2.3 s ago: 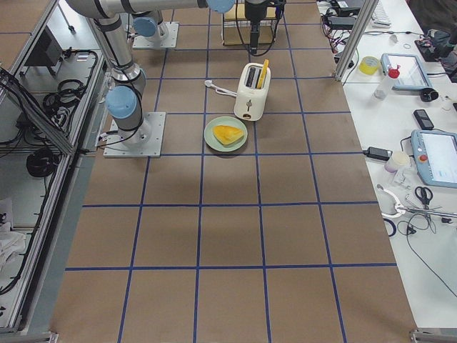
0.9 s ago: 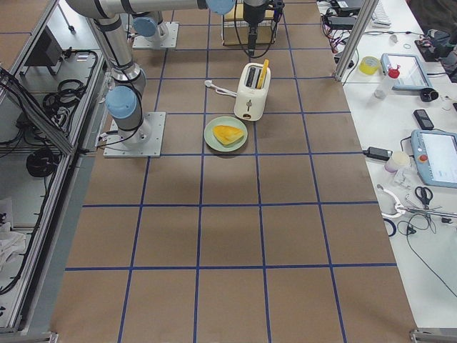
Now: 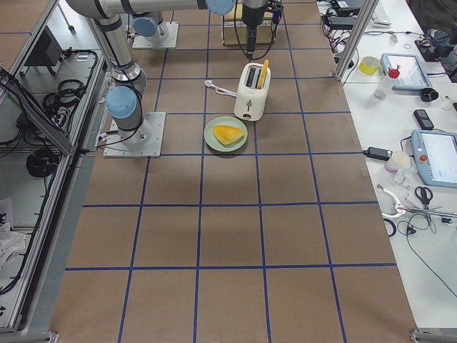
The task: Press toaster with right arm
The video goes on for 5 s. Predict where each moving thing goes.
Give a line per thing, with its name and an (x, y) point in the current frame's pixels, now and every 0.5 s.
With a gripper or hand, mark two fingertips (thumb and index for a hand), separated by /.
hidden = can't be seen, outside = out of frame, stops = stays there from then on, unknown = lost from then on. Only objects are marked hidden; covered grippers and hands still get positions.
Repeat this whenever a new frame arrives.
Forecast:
human hand: outside outside outside outside outside outside outside outside (421, 11)/(419, 19) (438, 17)/(435, 24) (446, 20)/(443, 27)
robot's right gripper: (250, 44)/(250, 58) (250, 44)/(249, 58) (250, 44)/(250, 58) (251, 44)/(250, 58) (251, 43)/(250, 58) (251, 43)/(250, 58) (251, 43)/(250, 57) (255, 49)/(257, 64) (260, 82)/(262, 97) (262, 91)/(262, 94) (258, 92)/(258, 92)

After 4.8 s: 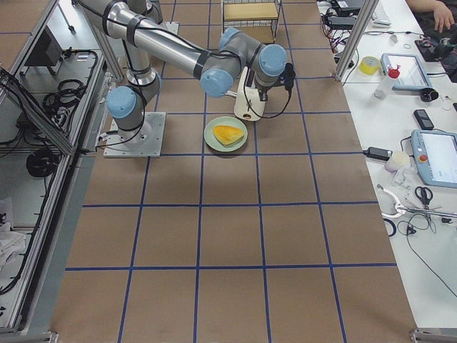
human hand: (452, 21)/(448, 29) (440, 19)/(437, 26) (431, 18)/(428, 25) (428, 19)/(426, 26) (427, 21)/(424, 29) outside outside outside outside outside outside
robot's right gripper: (260, 90)/(260, 90) (255, 95)/(255, 95) (250, 99)/(250, 99) (248, 102)/(248, 102) (250, 105)/(250, 106) (248, 109)/(248, 109) (247, 113)/(247, 113) (250, 108)/(250, 108) (252, 94)/(252, 95) (252, 80)/(249, 90) (255, 57)/(248, 74)

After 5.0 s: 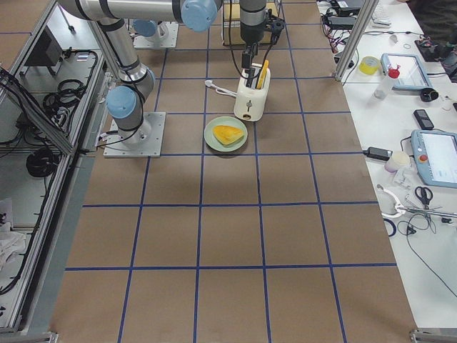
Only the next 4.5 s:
robot's right gripper: (255, 55)/(248, 71) (257, 40)/(249, 56) (255, 31)/(253, 46) (255, 38)/(255, 51) (254, 42)/(255, 55) (254, 42)/(255, 57) (255, 46)/(256, 60) (252, 49)/(251, 62) stops

